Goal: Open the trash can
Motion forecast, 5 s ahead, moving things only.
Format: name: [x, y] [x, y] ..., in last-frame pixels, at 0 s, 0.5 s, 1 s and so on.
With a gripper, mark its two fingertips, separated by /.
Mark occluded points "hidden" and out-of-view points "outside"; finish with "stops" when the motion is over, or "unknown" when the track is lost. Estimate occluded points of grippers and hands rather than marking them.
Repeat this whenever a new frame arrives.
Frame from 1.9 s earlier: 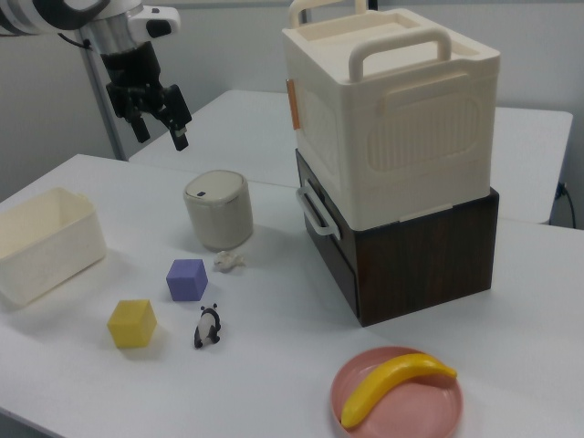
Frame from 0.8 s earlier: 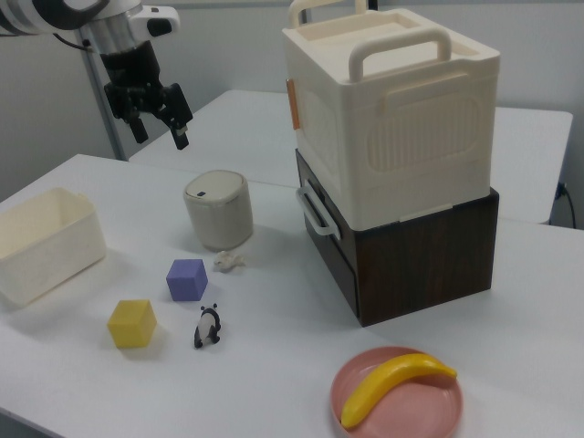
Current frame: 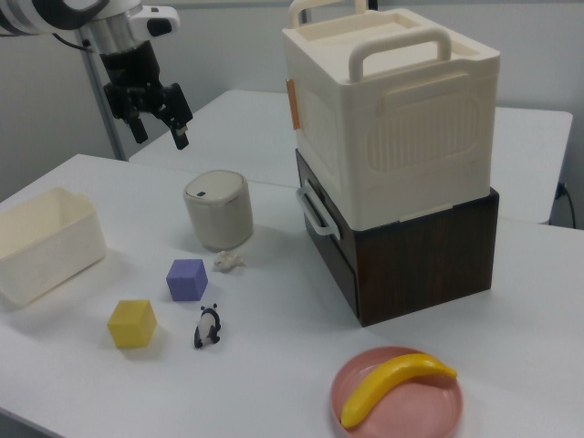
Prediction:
gripper: [184, 146]/[147, 142] [184, 147]/[147, 142] [184, 148]/[147, 143] [176, 153]/[160, 152] [169, 152]/[169, 152] [189, 152]/[188, 152] [196, 170]/[195, 170] stops

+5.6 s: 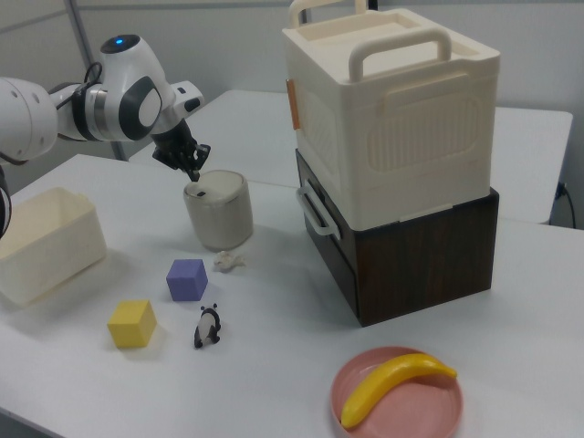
small white trash can lid: [214, 185] [214, 185] [214, 185] [214, 184] [214, 180] [217, 168] [220, 157] stops
gripper: [199, 180]/[198, 180] [200, 184]/[200, 184] [202, 189]/[201, 189] [202, 189]/[202, 189] [201, 184]/[201, 184] [200, 158]/[199, 158] [202, 135]/[178, 134] [197, 131]/[163, 129] [169, 140]/[135, 140] [154, 134]/[120, 134] [136, 135]/[101, 135]

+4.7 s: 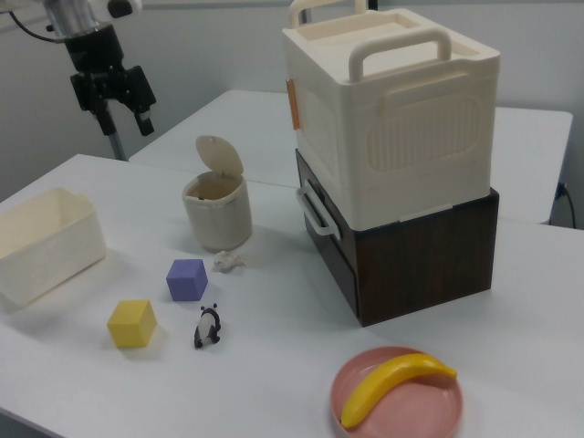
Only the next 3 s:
gripper: [150, 134]/[115, 134] [144, 136]/[110, 136] [157, 139]/[124, 135] [163, 146]/[129, 141] stops

